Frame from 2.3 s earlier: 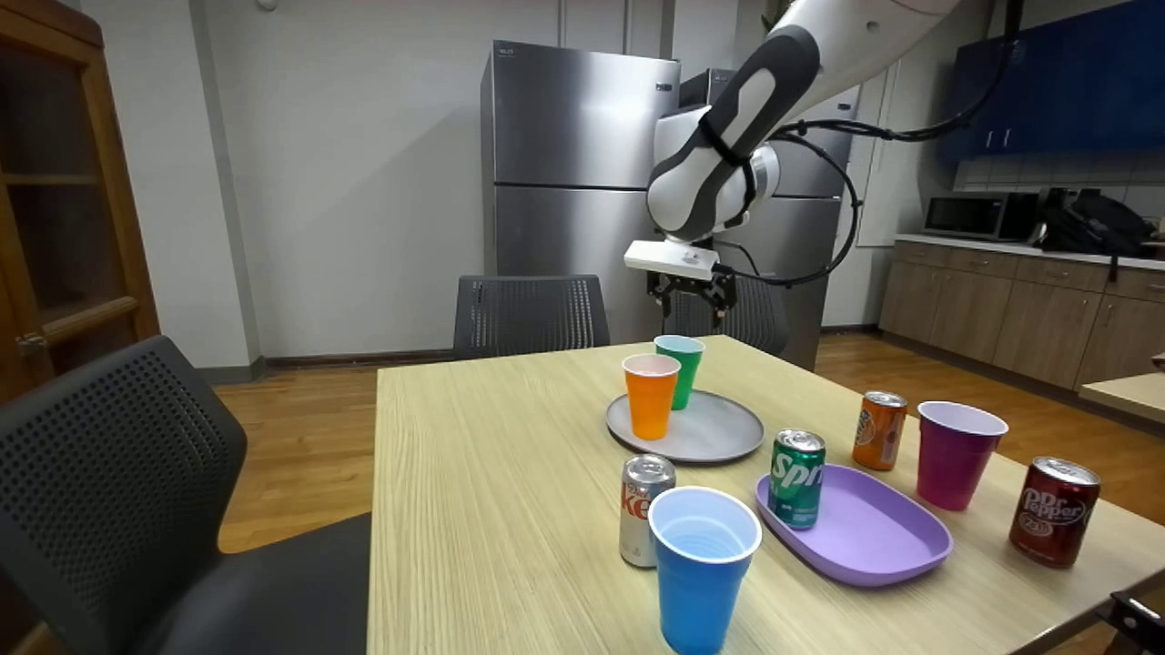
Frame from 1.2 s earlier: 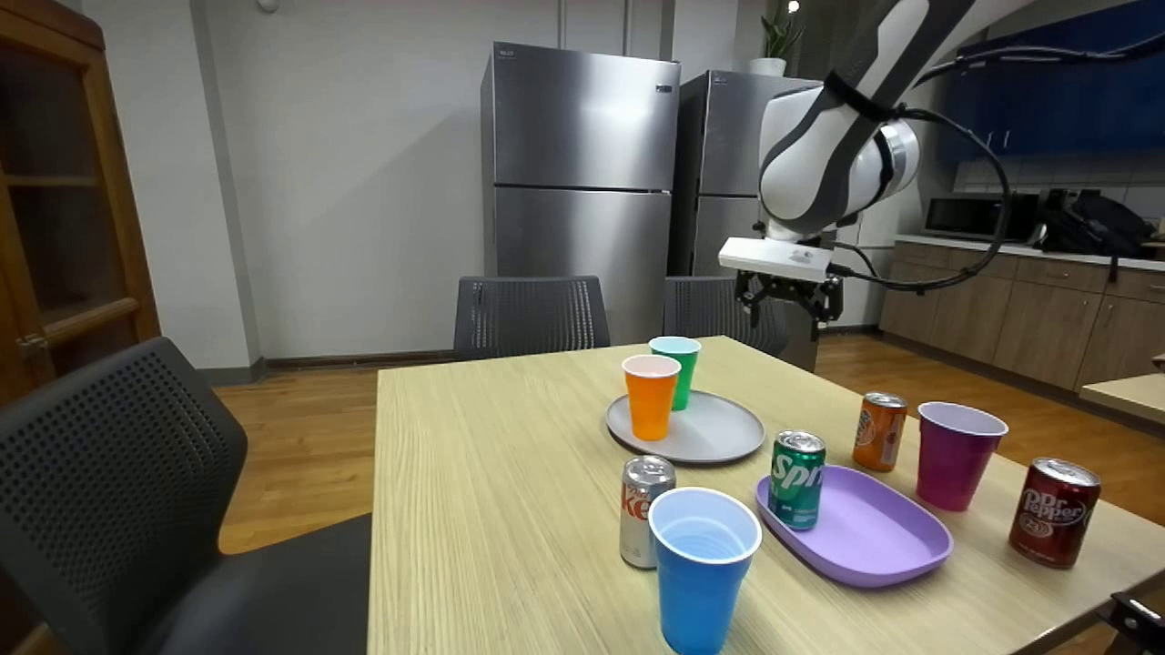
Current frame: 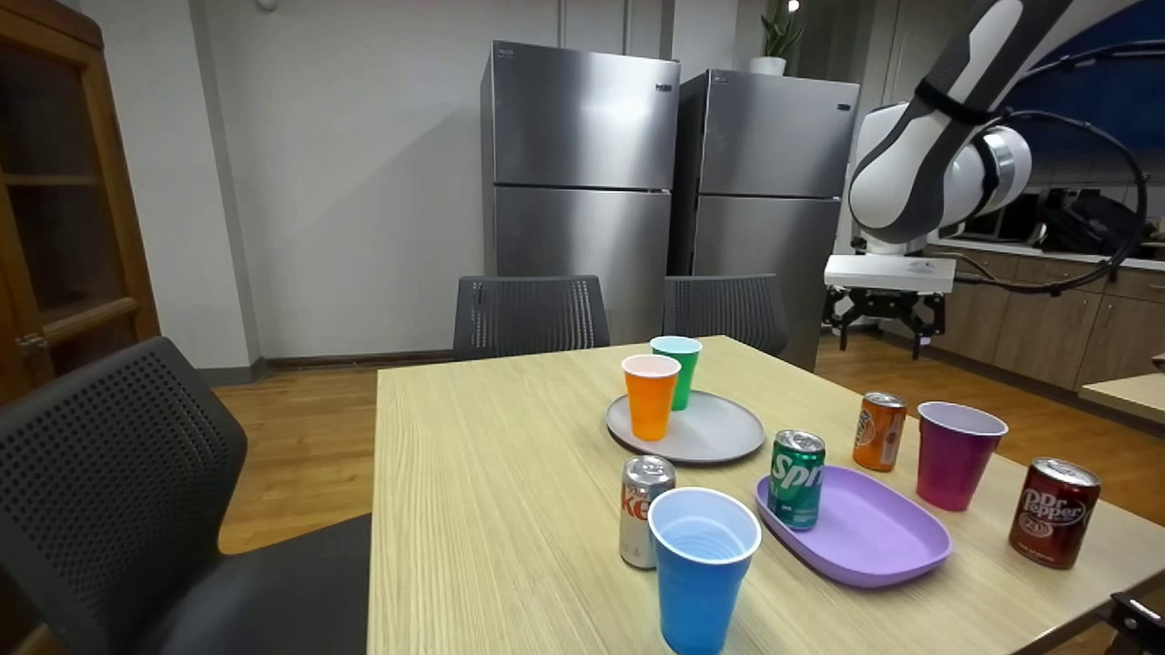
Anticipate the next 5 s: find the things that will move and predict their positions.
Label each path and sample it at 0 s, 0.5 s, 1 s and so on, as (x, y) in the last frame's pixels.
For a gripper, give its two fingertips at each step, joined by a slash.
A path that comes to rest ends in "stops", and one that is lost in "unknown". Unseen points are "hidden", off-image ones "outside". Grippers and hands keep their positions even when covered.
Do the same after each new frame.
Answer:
orange soda can: (879, 431) (879, 431) (879, 431) (880, 431) (882, 431) (884, 432) (881, 431) (868, 421) (850, 405) (836, 393) (821, 381)
gripper: (912, 355)/(846, 349) (906, 352)/(842, 355) (907, 368)/(846, 376) (917, 387)/(857, 397) (929, 401)/(868, 412) (929, 408)/(867, 418) (911, 413)/(868, 418) (898, 410)/(856, 414) (871, 383)/(831, 385) (845, 362)/(806, 366) (840, 355)/(800, 360)

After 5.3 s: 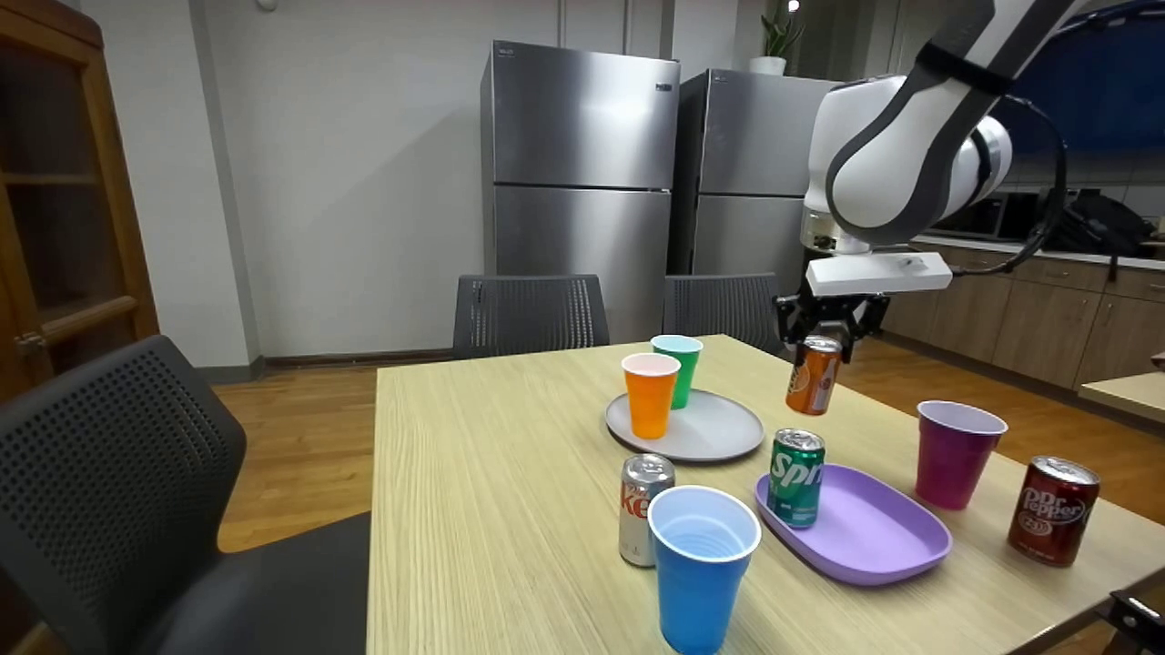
orange soda can: (814, 375) (837, 403) (867, 428) (879, 438) (867, 443) (858, 448) (852, 451) (848, 455) (848, 460) stops
gripper: (841, 360)/(799, 364) (867, 385)/(817, 389) (903, 413)/(847, 416) (913, 417)/(856, 419) (902, 426)/(845, 425) (888, 428)/(834, 427) (884, 434)/(830, 433) (880, 437)/(826, 436) (879, 442)/(825, 441) (879, 444)/(826, 442) (892, 437)/(816, 436)

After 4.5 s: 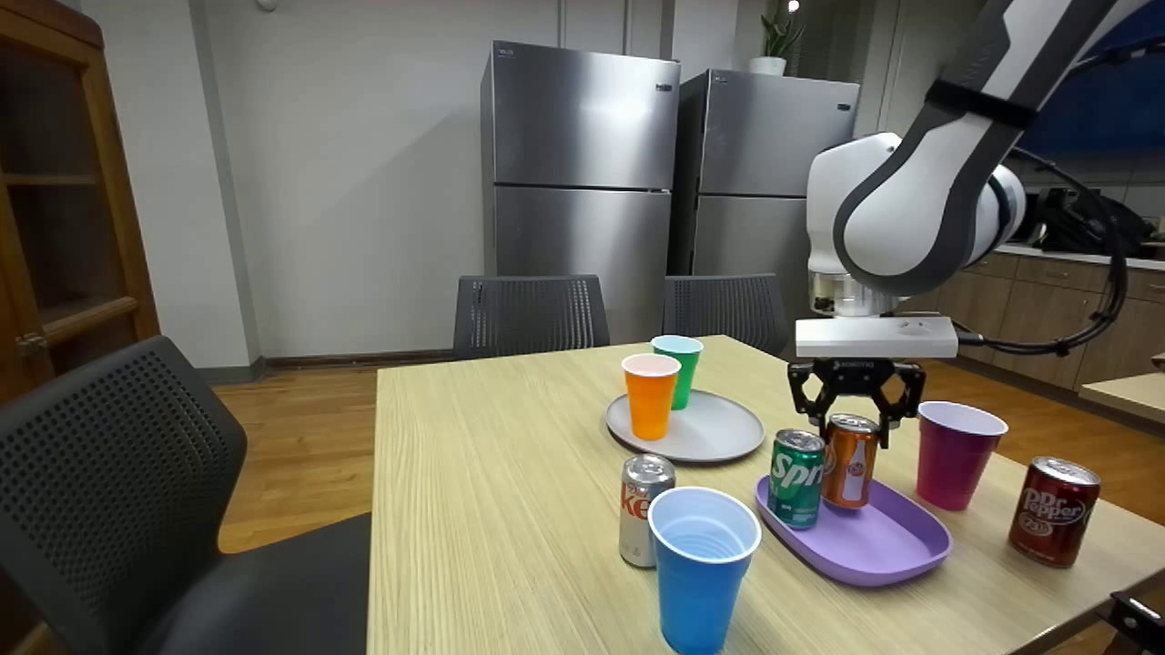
purple plastic cup: (956, 455) (956, 455) (956, 455) (956, 455) (956, 455) (956, 455) (956, 455) (958, 454) (960, 452) (937, 431) (905, 404)
gripper: (880, 444)/(826, 443) (893, 436)/(815, 435) (895, 413)/(818, 410) (916, 387)/(839, 381) (952, 380)/(874, 373) (948, 391)/(871, 383) (946, 412)/(870, 403) (949, 429)/(881, 420) (935, 427)/(911, 425) (917, 415)/(914, 415) (876, 382)/(873, 382)

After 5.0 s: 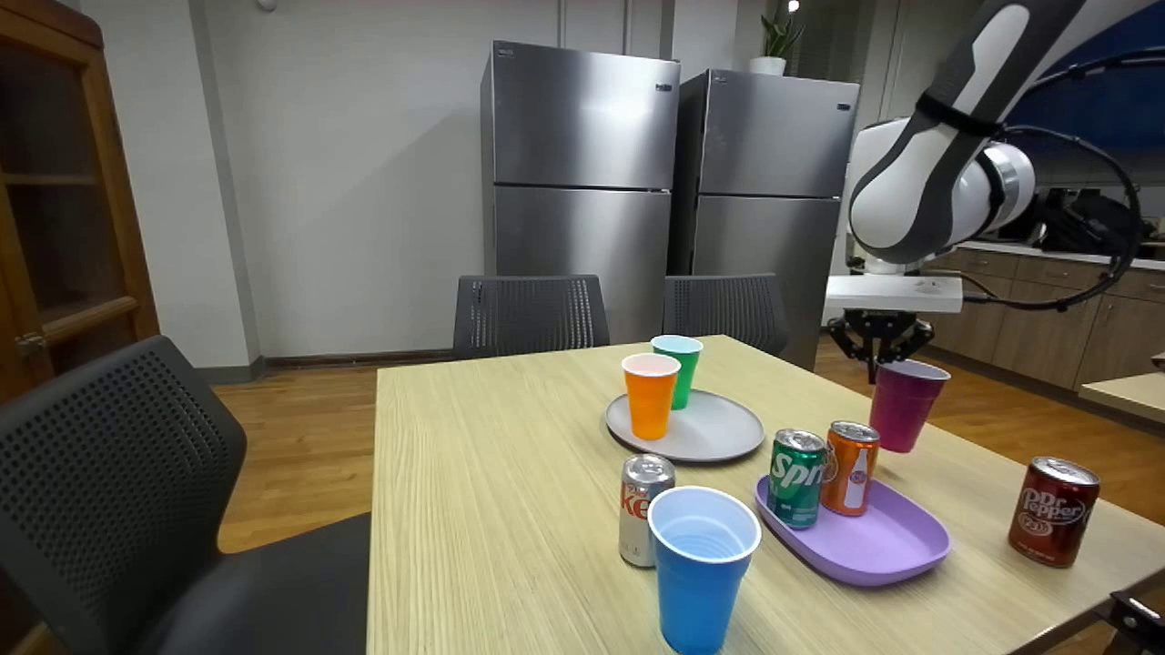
purple plastic cup: (905, 404) (854, 364) (805, 346) (779, 354) (762, 362) (749, 369) (739, 372) (731, 376) (726, 381) (722, 386) (719, 389)
gripper: (876, 382)/(873, 382) (829, 346)/(827, 346) (781, 330)/(779, 330) (755, 338)/(753, 338) (739, 348)/(737, 348) (726, 356)/(724, 356) (714, 360)/(712, 360) (708, 363)/(706, 363) (703, 370)/(701, 370) (701, 369)/(699, 370) (712, 366)/(687, 370)

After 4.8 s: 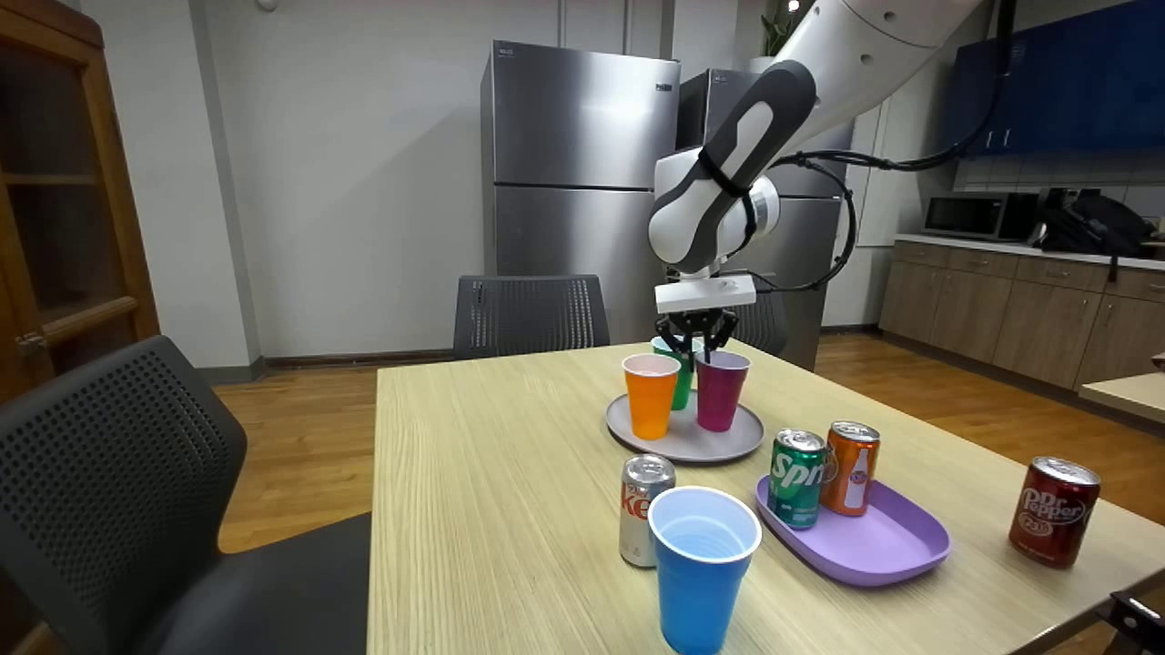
gripper: (706, 368)/(693, 370) (720, 362)/(679, 368) (720, 348)/(678, 353) (726, 335)/(681, 338) (734, 323)/(688, 324) (741, 322)/(693, 323) (729, 325)/(679, 327) (709, 348)/(651, 351) (712, 386)/(647, 390) (711, 418)/(647, 428) (678, 434)/(615, 448)

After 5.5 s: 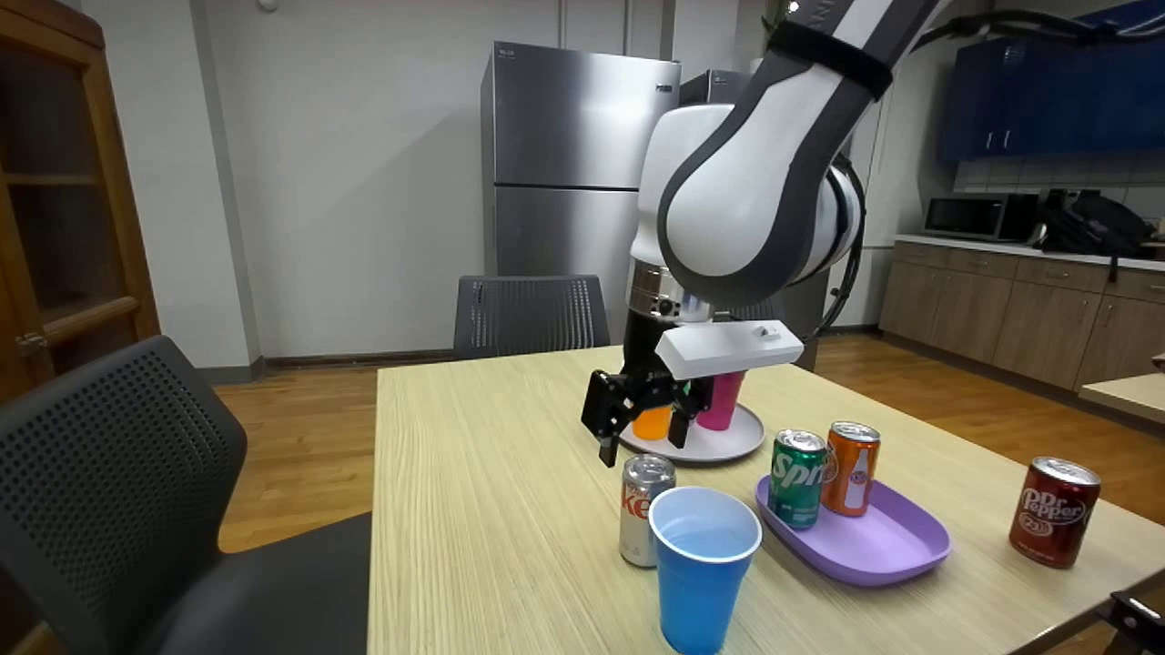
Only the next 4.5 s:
silver Diet Coke can: (646, 511) (646, 511) (646, 511) (646, 511) (648, 501) (652, 481) (696, 478) (745, 481) (781, 489) (805, 490)
gripper: (671, 443)/(610, 463) (672, 460)/(612, 486) (675, 466)/(615, 493) (663, 476)/(622, 495) (660, 472)/(620, 490) (668, 446)/(628, 461) (711, 439)/(670, 454) (762, 445)/(722, 460) (800, 455)/(759, 471) (821, 454)/(780, 469)

